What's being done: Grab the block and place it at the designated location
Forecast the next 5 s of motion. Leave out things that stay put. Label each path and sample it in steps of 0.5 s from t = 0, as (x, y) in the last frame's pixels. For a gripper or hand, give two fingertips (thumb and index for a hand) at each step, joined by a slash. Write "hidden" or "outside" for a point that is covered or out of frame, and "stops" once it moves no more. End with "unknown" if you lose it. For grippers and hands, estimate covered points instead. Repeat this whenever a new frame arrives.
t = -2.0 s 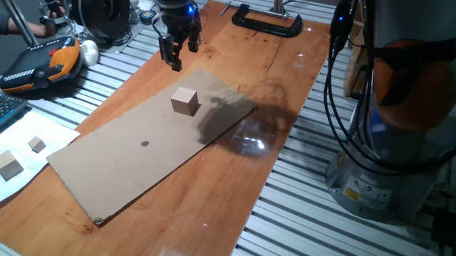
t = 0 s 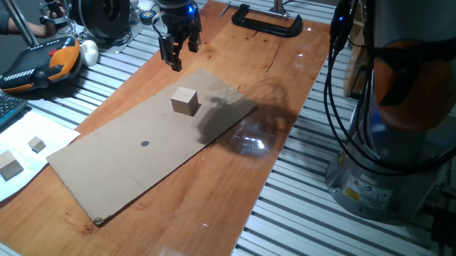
human hand: (56, 17)/(61, 9) (56, 17)/(61, 9) (56, 17)/(61, 9) (56, 17)/(61, 9) (56, 17)/(61, 9) (56, 17)/(61, 9) (56, 17)/(61, 9) (54, 15)/(59, 8) (46, 10)/(49, 3) outside outside
gripper: (177, 69)/(194, 51) (177, 69)/(194, 51) (177, 69)/(194, 51) (183, 69)/(191, 55) (187, 65)/(188, 61) stops

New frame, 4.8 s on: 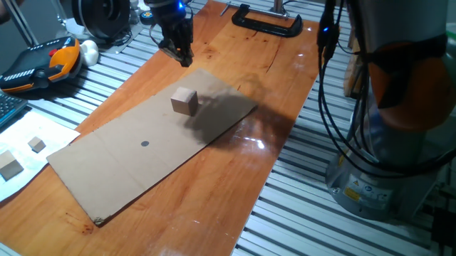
wooden block: (185, 102) (185, 102) (185, 102) (185, 102) (185, 102) (185, 102) (185, 102) (185, 102) (172, 98) (164, 101) (162, 104)
gripper: (187, 63)/(187, 63) (176, 70)/(181, 63) (167, 83)/(178, 66) (170, 92)/(182, 73) (173, 101)/(184, 82) (177, 104)/(187, 85) (178, 105)/(187, 90) (177, 104)/(185, 91) (165, 99)/(176, 86) (151, 104)/(166, 91) (150, 106)/(166, 94)

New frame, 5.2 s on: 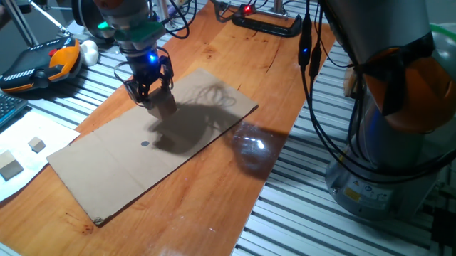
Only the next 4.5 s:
wooden block: (162, 104) (162, 103) (162, 103) (152, 110) (139, 125) (142, 133) stops
gripper: (150, 106)/(166, 93) (151, 105)/(166, 92) (151, 105)/(166, 92) (139, 111)/(156, 99) (127, 126)/(144, 113) (129, 133)/(146, 120) (131, 137)/(148, 124) (130, 136)/(148, 122) (130, 126)/(149, 111) (147, 106)/(157, 96)

